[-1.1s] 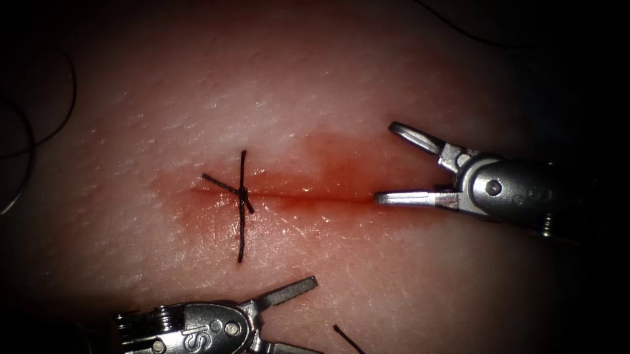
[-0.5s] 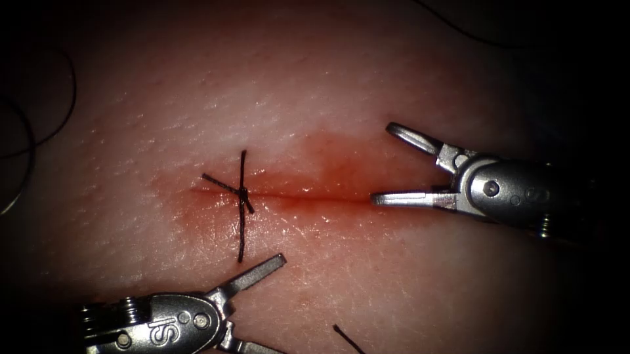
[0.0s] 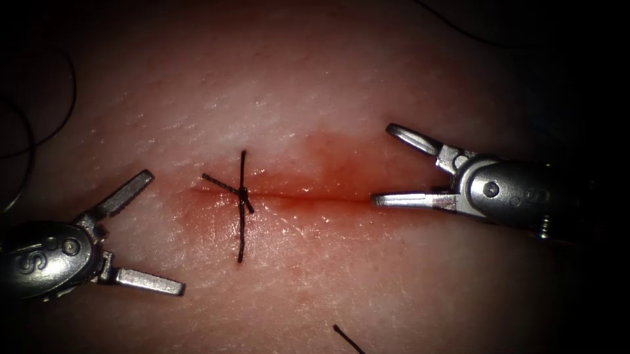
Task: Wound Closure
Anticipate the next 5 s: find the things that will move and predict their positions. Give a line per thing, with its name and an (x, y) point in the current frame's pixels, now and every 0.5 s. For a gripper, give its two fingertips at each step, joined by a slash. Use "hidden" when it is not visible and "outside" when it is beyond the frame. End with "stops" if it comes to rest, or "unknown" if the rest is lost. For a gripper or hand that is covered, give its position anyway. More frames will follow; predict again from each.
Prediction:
curved metal suture needle: (25, 180) (25, 180) (25, 180) (36, 181) (82, 177) (115, 152) (210, 79) (303, 11) hidden hidden hidden
black suture thread: (41, 108) (41, 108) (41, 109) (48, 123) (92, 164) (111, 178) (176, 158) (230, 145) (223, 148) (219, 152) (226, 159)
left gripper: (151, 174)/(184, 289) (44, 125)/(85, 221) (18, 117)/(51, 188) (32, 160)/(59, 205) (48, 180)/(56, 196) (79, 155)/(88, 172) (172, 96)/(183, 112) (272, 28)/(284, 43) outside outside outside
right gripper: (388, 128)/(372, 200) (383, 128)/(367, 201) (379, 132)/(363, 204) (374, 135)/(358, 208) (370, 136)/(354, 209) (366, 137)/(349, 210) (376, 140)/(354, 212) (393, 147)/(369, 218) (403, 156)/(379, 228) (407, 160)/(382, 232) (405, 161)/(379, 233)

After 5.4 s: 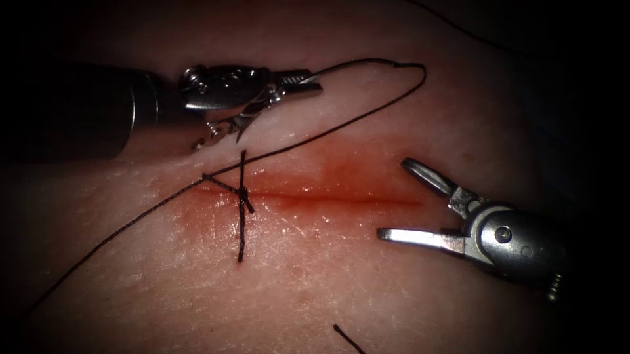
curved metal suture needle: (354, 64) (361, 55) (359, 65) (345, 83) (345, 125) (348, 149) (350, 151) (356, 157) (350, 155) stops
black suture thread: (231, 165) (250, 168) (264, 170) (265, 175) (287, 185) (305, 192) (315, 182) (320, 187) (315, 185) stops
left gripper: (312, 74)/(322, 88) (320, 73)/(332, 88) (321, 90)/(335, 105) (311, 119)/(328, 132) (317, 163)/(333, 173) (325, 191)/(341, 199) (331, 194)/(346, 203) (337, 201)/(352, 210) (332, 197)/(348, 207) (335, 196)/(350, 206) (338, 198)/(352, 208)
right gripper: (404, 161)/(377, 234) (385, 160)/(357, 226) (380, 160)/(350, 224) (394, 157)/(362, 220) (394, 134)/(363, 189) (384, 112)/(351, 157) (362, 122)/(327, 162) (346, 128)/(311, 166) (314, 148)/(305, 161) stops

